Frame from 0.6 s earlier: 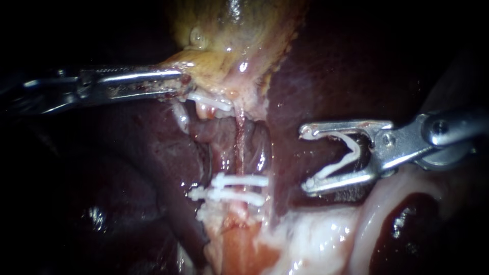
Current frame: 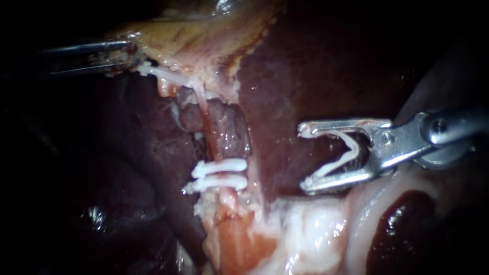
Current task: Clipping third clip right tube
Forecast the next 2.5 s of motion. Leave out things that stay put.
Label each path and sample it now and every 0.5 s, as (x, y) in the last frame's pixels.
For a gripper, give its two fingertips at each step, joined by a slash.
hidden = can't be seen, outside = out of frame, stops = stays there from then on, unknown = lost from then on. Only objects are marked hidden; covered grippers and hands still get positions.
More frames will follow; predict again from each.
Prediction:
white surgical clip: (330, 154) (264, 130) (211, 115) (207, 112) (203, 109) (199, 105)
right gripper: (298, 130)/(301, 186) (239, 108)/(231, 155) (187, 95)/(177, 138) (179, 98)/(171, 130) (170, 100)/(166, 122) (162, 102)/(160, 115)

